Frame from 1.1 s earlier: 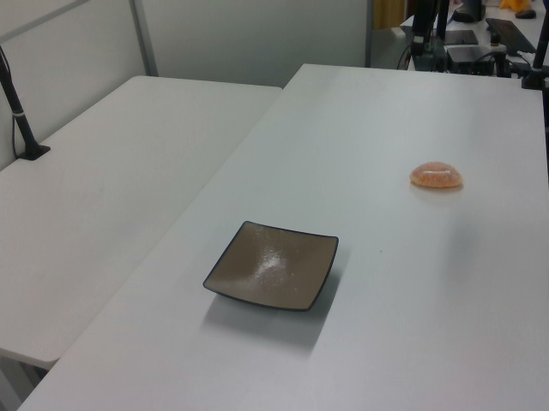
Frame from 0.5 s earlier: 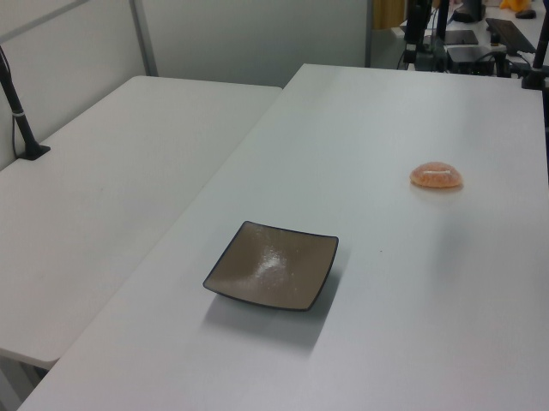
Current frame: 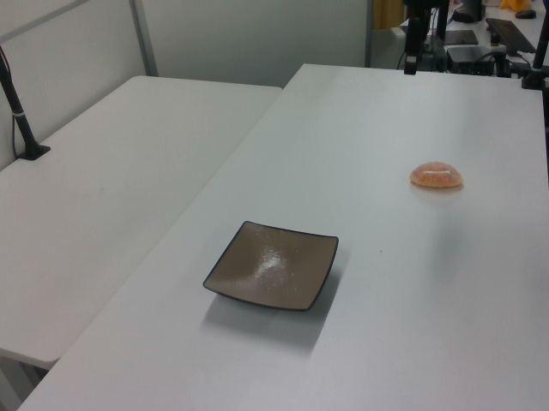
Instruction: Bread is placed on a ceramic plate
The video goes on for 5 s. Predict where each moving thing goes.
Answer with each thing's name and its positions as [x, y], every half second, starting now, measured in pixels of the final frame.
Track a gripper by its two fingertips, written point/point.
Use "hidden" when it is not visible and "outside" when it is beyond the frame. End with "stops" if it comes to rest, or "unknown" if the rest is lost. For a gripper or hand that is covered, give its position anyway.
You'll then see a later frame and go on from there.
oval bread roll: [437, 176] [437, 176] [437, 176] [437, 176] [437, 176] [437, 176] [437, 175] [435, 170] [426, 143] [407, 110] [358, 118]
gripper: [415, 61]/[409, 74] [422, 85]/[418, 99] [432, 113]/[430, 130] [448, 136]/[445, 155] [442, 155]/[440, 176] [437, 162]/[436, 184] [439, 166]/[439, 186] [437, 169]/[437, 180] [430, 142]/[429, 150] [410, 110]/[408, 117] [362, 116]/[360, 122]

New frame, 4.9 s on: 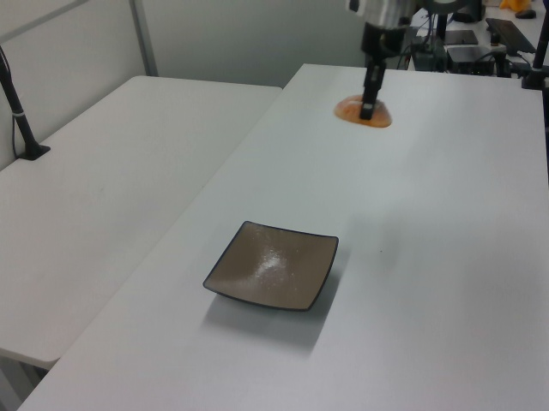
oval bread roll: [363, 112] [322, 164] [290, 222] [279, 252] [277, 263] [276, 268] stops
gripper: [367, 112]/[366, 118] [328, 158]/[327, 165] [293, 218]/[292, 226] [282, 259]/[281, 268] [283, 253]/[280, 271] [276, 225]/[271, 247] [307, 136]/[297, 152] [378, 57]/[365, 69] [424, 49]/[410, 60] [431, 52]/[420, 64] [412, 52]/[402, 64]

